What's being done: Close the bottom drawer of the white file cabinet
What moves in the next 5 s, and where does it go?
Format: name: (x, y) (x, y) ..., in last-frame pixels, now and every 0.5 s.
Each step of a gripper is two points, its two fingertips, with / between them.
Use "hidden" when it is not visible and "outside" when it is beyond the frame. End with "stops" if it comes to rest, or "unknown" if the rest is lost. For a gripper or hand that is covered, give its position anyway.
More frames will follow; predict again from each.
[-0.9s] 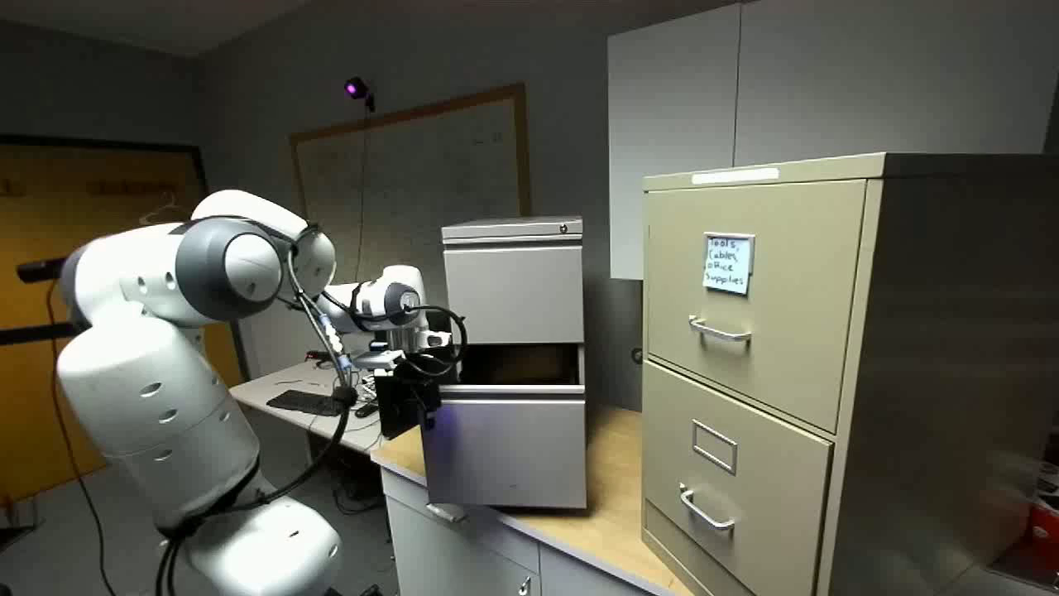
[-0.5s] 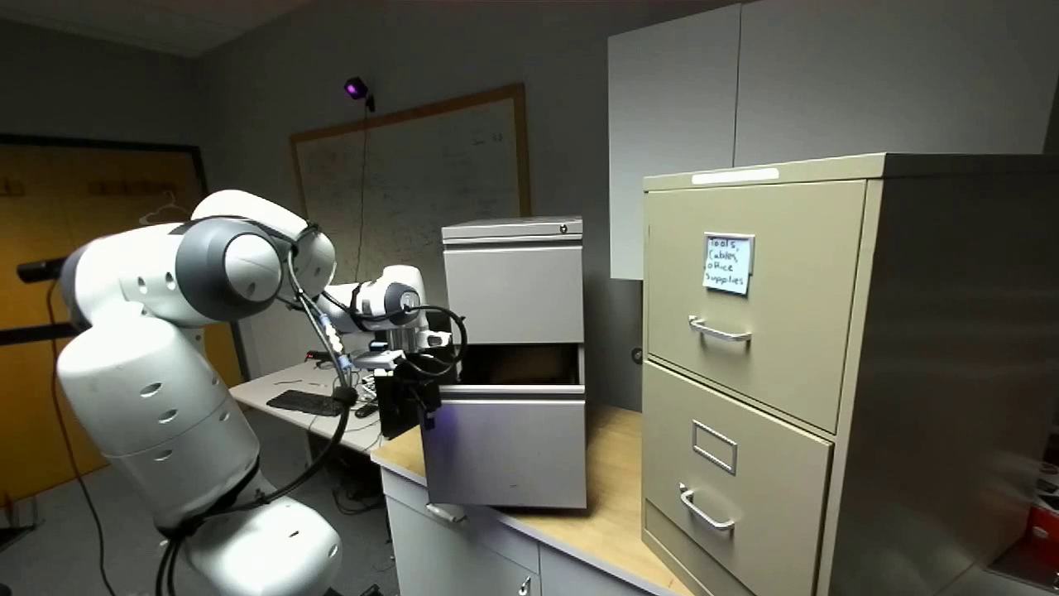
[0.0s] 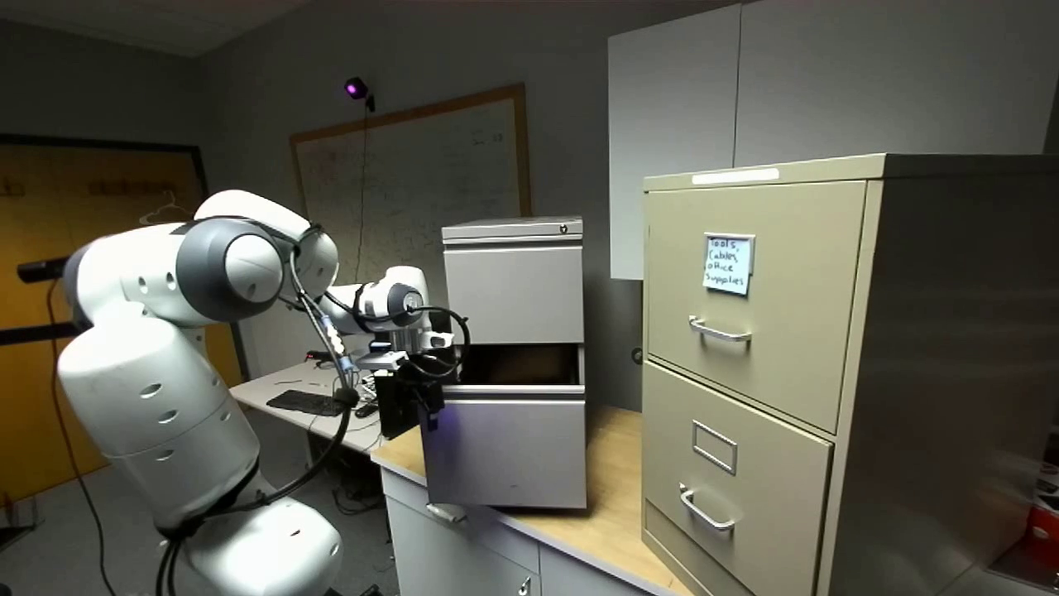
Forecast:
gripper: (434, 429)/(411, 426) (441, 427)/(427, 423) (436, 415)/(435, 415) (435, 404)/(434, 403) (480, 370)/(480, 370) (505, 362)/(504, 361) (519, 408)/(519, 407) (511, 433)/(503, 417) (500, 423)/(499, 421) (505, 391)/(504, 390) (507, 382)/(507, 381)

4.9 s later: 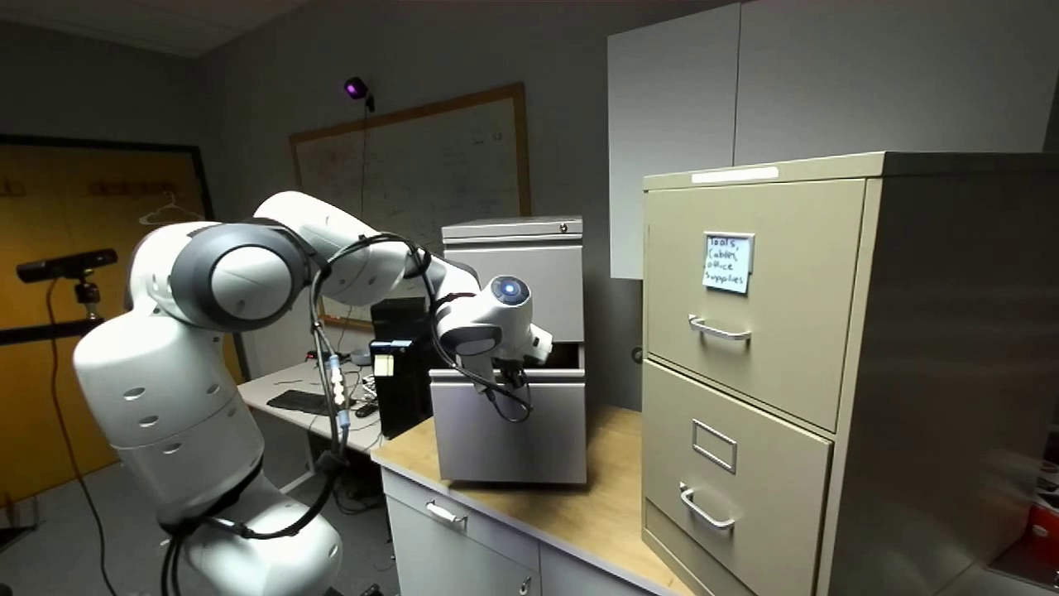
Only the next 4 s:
white file cabinet drawer: (510, 425) (513, 415) (516, 406) (518, 401) stops
gripper: (507, 383)/(507, 382) (511, 373)/(511, 373) (515, 364)/(515, 364) (530, 322)/(530, 321) (547, 320)/(547, 320) (580, 362)/(580, 362) (555, 383)/(555, 383) (543, 383)/(542, 382) (541, 374)/(541, 374)

